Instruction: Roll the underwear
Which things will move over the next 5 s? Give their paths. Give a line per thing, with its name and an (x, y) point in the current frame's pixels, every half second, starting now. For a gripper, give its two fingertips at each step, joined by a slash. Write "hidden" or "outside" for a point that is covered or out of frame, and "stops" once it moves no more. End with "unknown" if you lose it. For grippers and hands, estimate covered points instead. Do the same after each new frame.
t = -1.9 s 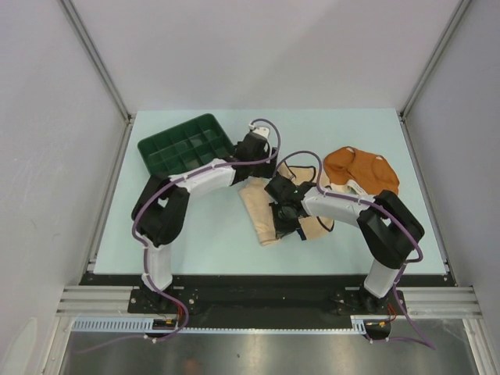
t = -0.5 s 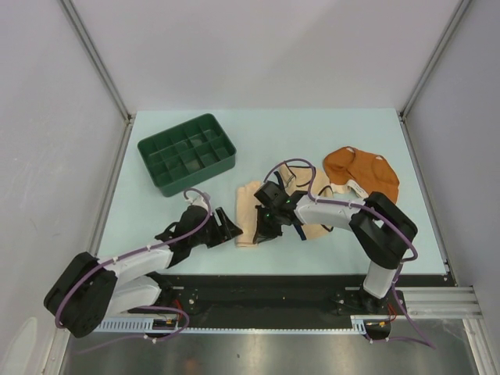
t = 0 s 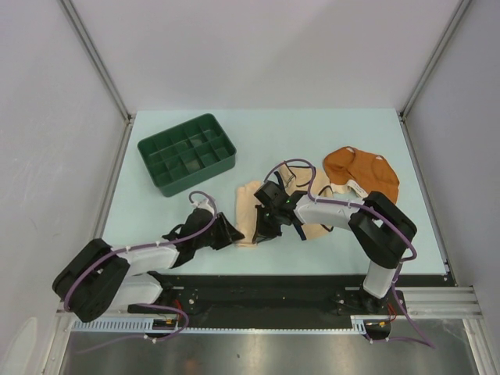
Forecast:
plain peach underwear: (249, 213) (249, 212) (248, 216) (249, 219) (248, 223) stops
robot's left gripper: (238, 238)/(243, 236) (243, 235)/(243, 235) (239, 236)/(239, 236) (237, 242)/(237, 242) (237, 245)/(237, 245) (235, 248)/(235, 248) (234, 248)/(234, 248) (217, 241)/(230, 229) (209, 232)/(222, 223) (220, 238)/(232, 235) (226, 235)/(236, 234)
robot's right gripper: (255, 241)/(255, 241) (256, 239)/(259, 239) (249, 234)/(263, 224) (236, 257)/(246, 240) (233, 264)/(242, 249) (237, 260)/(242, 253) (238, 256)/(238, 256) (242, 250)/(242, 250) (243, 247)/(243, 247) (244, 241)/(244, 241) (244, 239)/(244, 239)

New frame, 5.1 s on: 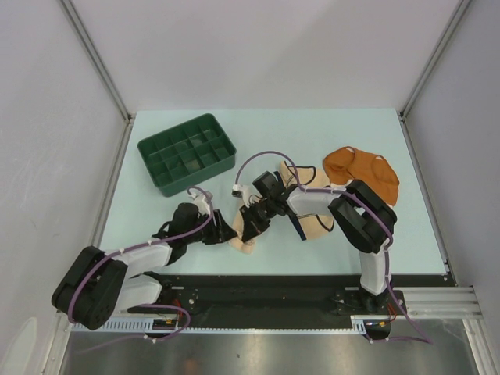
robot's left gripper: (227, 234)/(236, 233) (228, 234)/(238, 233) (231, 235)/(238, 235) (236, 234)/(236, 234) (235, 234)/(235, 234) (234, 234)/(234, 234) (234, 234)/(234, 234) (234, 234)/(234, 234) (233, 233)/(234, 233) (214, 226)/(231, 219) (221, 229)/(237, 228)
robot's right gripper: (244, 239)/(244, 239) (245, 238)/(245, 238) (245, 238)/(245, 238) (244, 229)/(251, 224) (247, 215)/(256, 203) (236, 246)/(241, 235) (239, 248)/(243, 240) (239, 246)/(244, 237) (241, 239)/(241, 239) (243, 241)/(243, 241) (246, 240)/(246, 240)

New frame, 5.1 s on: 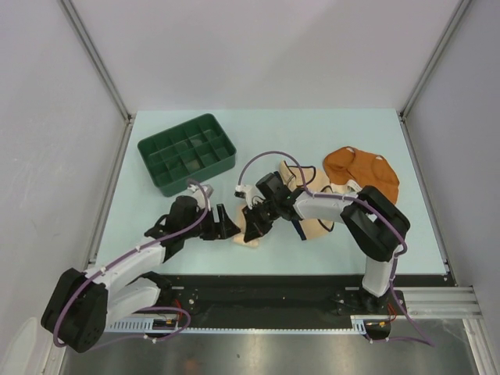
robot's left gripper: (223, 230)/(239, 229) (228, 230)/(241, 231) (233, 228)/(241, 229) (242, 223)/(242, 223) (243, 221)/(243, 221) (241, 221)/(241, 221) (239, 221)/(239, 221) (223, 224)/(235, 222) (232, 224)/(239, 223) (239, 218)/(239, 218) (235, 221)/(235, 221)
robot's right gripper: (246, 239)/(246, 239) (248, 233)/(248, 233) (248, 229)/(248, 229) (246, 224)/(252, 222) (255, 205)/(265, 199) (246, 223)/(249, 219) (248, 226)/(251, 224) (245, 225)/(248, 222) (245, 224)/(248, 222) (246, 227)/(255, 217) (245, 235)/(253, 223)

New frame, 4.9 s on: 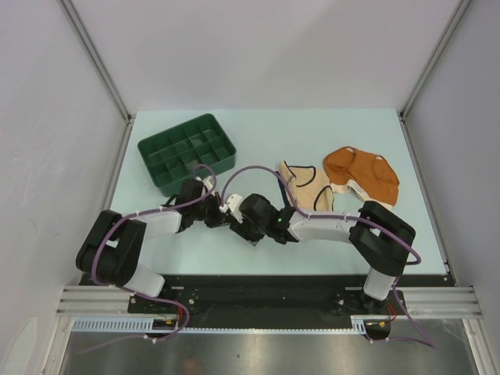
robot's left gripper: (235, 221)/(235, 221) (235, 222)/(235, 222) (226, 221)/(235, 217) (219, 216)/(229, 213) (223, 227)/(234, 225) (235, 228)/(237, 227) (240, 225)/(240, 225) (240, 225)/(240, 225) (240, 225)/(240, 225) (235, 224)/(242, 223) (212, 188)/(232, 188)
robot's right gripper: (245, 236)/(253, 223) (246, 231)/(252, 222) (248, 227)/(249, 227) (245, 239)/(245, 239) (247, 233)/(247, 233) (248, 231)/(248, 231) (249, 224)/(257, 223) (252, 219)/(263, 217) (244, 227)/(254, 224) (249, 226)/(249, 226) (246, 211)/(246, 211)

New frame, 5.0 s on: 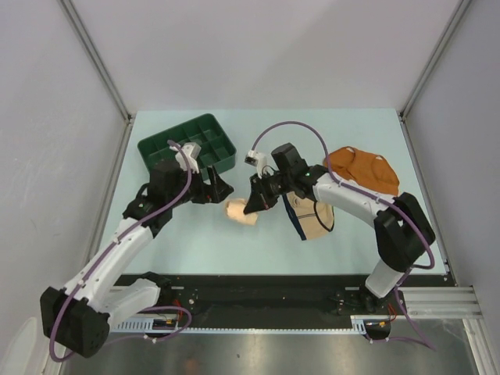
plain peach underwear: (242, 212) (242, 223) (243, 231) (243, 234) (244, 234) (242, 228) (212, 192) (174, 166) (165, 170) (166, 173) (164, 177)
robot's left gripper: (212, 188)/(232, 189) (226, 199)/(241, 208) (235, 217)/(245, 228) (238, 223)/(245, 231) (240, 227)/(243, 231) (244, 227)/(244, 227) (205, 186)/(205, 186) (166, 157)/(166, 157) (163, 163)/(163, 163) (162, 165)/(162, 165) (161, 169)/(161, 169)
robot's right gripper: (246, 211)/(246, 211) (247, 228)/(247, 228) (248, 229)/(248, 229) (247, 229)/(247, 229) (248, 230)/(248, 230) (251, 223)/(256, 208) (277, 169)/(293, 160) (276, 177)/(292, 169) (277, 179)/(293, 171) stops

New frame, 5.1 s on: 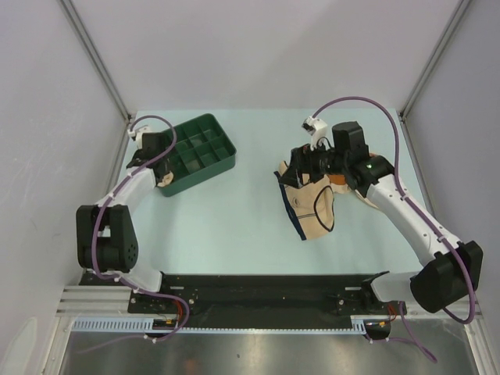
beige underwear with navy trim: (307, 200) (307, 200) (307, 200) (307, 200) (306, 201) (293, 207) (281, 214) (277, 216) (277, 216) (278, 216) (281, 217)
robot's left gripper: (160, 170)/(160, 170) (162, 177)/(162, 177) (163, 178)/(163, 178) (149, 166)/(169, 159) (180, 145)/(204, 141) (200, 182)/(222, 179) (189, 179)/(212, 175) (214, 225)/(233, 225) (236, 251)/(251, 250) (250, 253)/(258, 253) (253, 253)/(258, 253)
robot's right gripper: (280, 179)/(297, 170) (282, 180)/(298, 170) (283, 181)/(299, 171) (283, 181)/(300, 172) (282, 204)/(301, 200) (275, 224)/(294, 219) (238, 237)/(256, 230) (274, 211)/(292, 208) (292, 239)/(308, 238) (301, 217)/(315, 219) (304, 212)/(309, 213)

